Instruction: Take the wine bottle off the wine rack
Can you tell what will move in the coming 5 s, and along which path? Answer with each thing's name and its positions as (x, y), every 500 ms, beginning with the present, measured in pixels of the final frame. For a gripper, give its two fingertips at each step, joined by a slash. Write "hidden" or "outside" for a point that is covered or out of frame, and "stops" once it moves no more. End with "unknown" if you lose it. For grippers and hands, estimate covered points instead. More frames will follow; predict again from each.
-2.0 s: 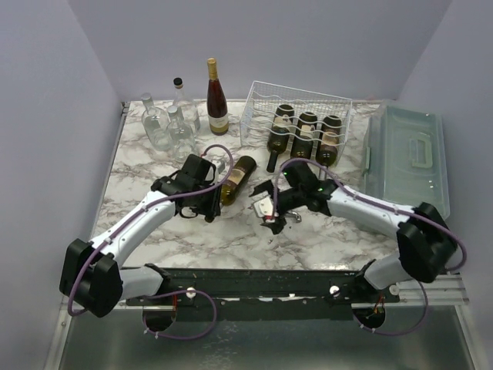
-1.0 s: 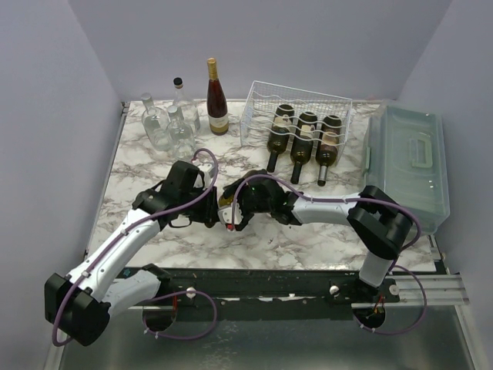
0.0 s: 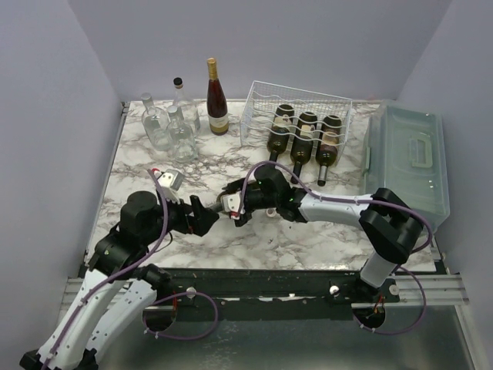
green wine bottle with brown label: (240, 198) (242, 201) (244, 203) (245, 205) (246, 204) (243, 201) (230, 193) (217, 185) (193, 174) (163, 166) (144, 153)
robot's left gripper: (196, 208)/(219, 215) (201, 197)/(221, 215) (211, 177)/(232, 201) (226, 175)/(239, 190) (233, 176)/(240, 185) (238, 177)/(243, 183) (239, 176)/(244, 182) (222, 168)/(228, 173) (184, 149)/(192, 152) (147, 136)/(156, 136) (125, 125)/(133, 124)
robot's right gripper: (227, 213)/(222, 190) (228, 210)/(227, 187) (231, 213)/(230, 191) (233, 216)/(231, 195) (234, 215)/(232, 194) (235, 214)/(232, 193) (236, 213)/(234, 188) (245, 198)/(244, 171) (250, 194)/(248, 166) (253, 191)/(251, 164) (257, 188)/(256, 162)

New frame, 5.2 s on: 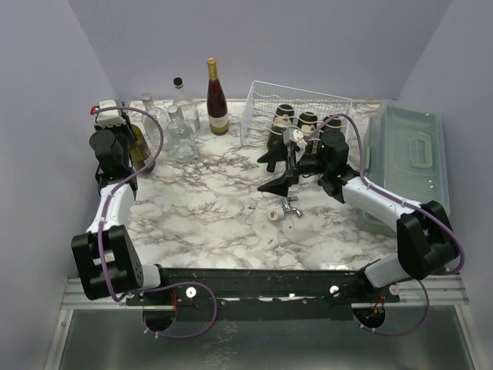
robot's left gripper: (117, 116)/(125, 115) (112, 109)/(120, 107) (107, 110)/(122, 107) (94, 110)/(123, 102) (105, 132)/(130, 120) (131, 146)/(152, 135) (193, 162)/(215, 161) (226, 165)/(249, 168) (227, 159)/(250, 163) (191, 157)/(217, 162) (189, 155)/(215, 161)
robot's right gripper: (258, 188)/(257, 162) (261, 187)/(261, 162) (263, 186)/(263, 161) (264, 185)/(264, 161) (266, 183)/(267, 159) (272, 176)/(274, 154) (277, 174)/(280, 151) (293, 190)/(302, 170) (287, 175)/(299, 164) (262, 159)/(285, 158) (265, 161)/(288, 166)

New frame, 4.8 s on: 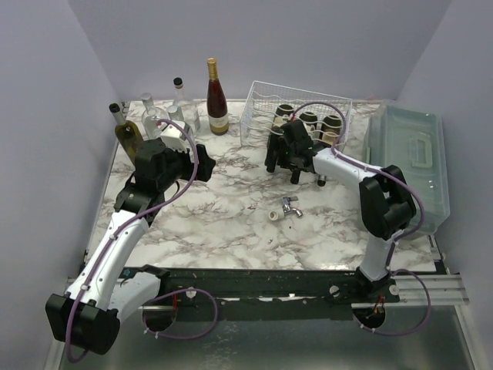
green wine bottle with cream label: (280, 135) (280, 135) (280, 135) (280, 135) (279, 137) (280, 141) (281, 147) (275, 156) (265, 161) (253, 159) (237, 167)
robot's left gripper: (189, 155)/(215, 161) (189, 155)/(215, 161) (188, 155)/(214, 161) (188, 155)/(214, 161) (187, 155)/(213, 161) (187, 155)/(213, 160) (187, 155)/(213, 160) (187, 155)/(213, 161) (194, 157)/(218, 166) (193, 155)/(217, 170) (164, 153)/(195, 160)
robot's right gripper: (266, 162)/(289, 165) (266, 161)/(285, 166) (264, 154)/(278, 160) (267, 158)/(275, 162) (267, 160)/(274, 163) (269, 164)/(276, 167) (273, 171)/(280, 174) (273, 184)/(280, 185) (273, 190)/(279, 189) (277, 187)/(282, 182) (276, 165)/(277, 157)

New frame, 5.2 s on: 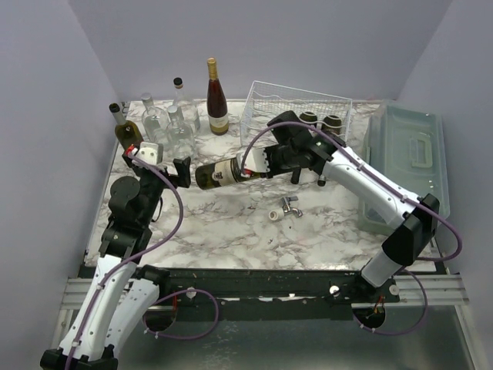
green wine bottle with cream label: (230, 171) (241, 172) (248, 175) (251, 182) (254, 190) (256, 202) (256, 211) (253, 209) stops
robot's left gripper: (157, 151)/(188, 157) (152, 151)/(184, 155) (152, 151)/(184, 155) (153, 150)/(185, 155) (194, 159)/(217, 181) (237, 192)/(243, 223) (242, 185)/(251, 216) (252, 194)/(257, 224) (261, 192)/(266, 217) (266, 198)/(269, 217) (264, 199)/(267, 217)
robot's right gripper: (273, 165)/(271, 157) (274, 151)/(268, 144) (274, 149)/(266, 145) (274, 153)/(266, 151) (275, 160)/(266, 157) (282, 170)/(274, 165) (289, 187)/(283, 180) (293, 188)/(286, 182) (283, 183)/(276, 177) (281, 182)/(274, 177) (286, 186)/(266, 166)

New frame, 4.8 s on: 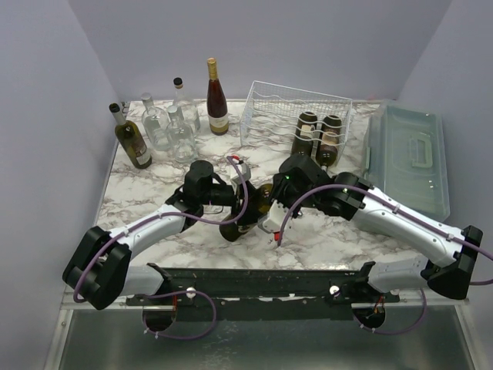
green wine bottle with cream label: (250, 210) (248, 204) (242, 202) (238, 206) (236, 211) (236, 212) (234, 205) (217, 183) (196, 168) (179, 161) (172, 158)
robot's left gripper: (266, 200)/(269, 217) (257, 194)/(264, 212) (242, 190)/(254, 207) (237, 194)/(250, 212) (239, 200)/(252, 218) (239, 199)/(252, 218) (229, 185)/(249, 206) (175, 181)/(204, 196) (141, 192)/(175, 196) (136, 192)/(170, 195) (135, 191)/(169, 193)
robot's right gripper: (281, 184)/(274, 178) (284, 194)/(268, 169) (273, 205)/(276, 167) (249, 185)/(267, 168) (235, 180)/(250, 170) (239, 177)/(244, 172) (230, 169)/(235, 164) (207, 151)/(212, 145) (172, 145)/(177, 139) (156, 141)/(161, 134) (148, 136)/(158, 125)

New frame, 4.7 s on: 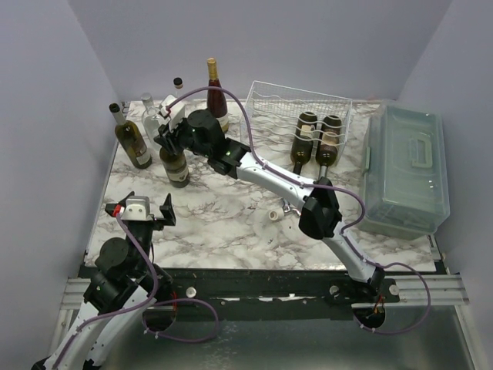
robot's left gripper: (135, 192)/(169, 194) (136, 191)/(170, 194) (139, 191)/(172, 194) (156, 189)/(187, 198) (185, 188)/(211, 202) (219, 194)/(238, 206) (239, 189)/(260, 196) (263, 179)/(286, 185) (276, 173)/(298, 175) (281, 165)/(300, 160) (289, 170)/(303, 164)
robot's right gripper: (154, 140)/(159, 133) (144, 132)/(158, 117) (145, 133)/(160, 111) (178, 132)/(194, 99) (241, 153)/(256, 119) (290, 183)/(309, 156) (301, 210)/(319, 188) (312, 190)/(336, 173) (322, 164)/(349, 157) (324, 166)/(350, 163) (325, 165)/(351, 161)

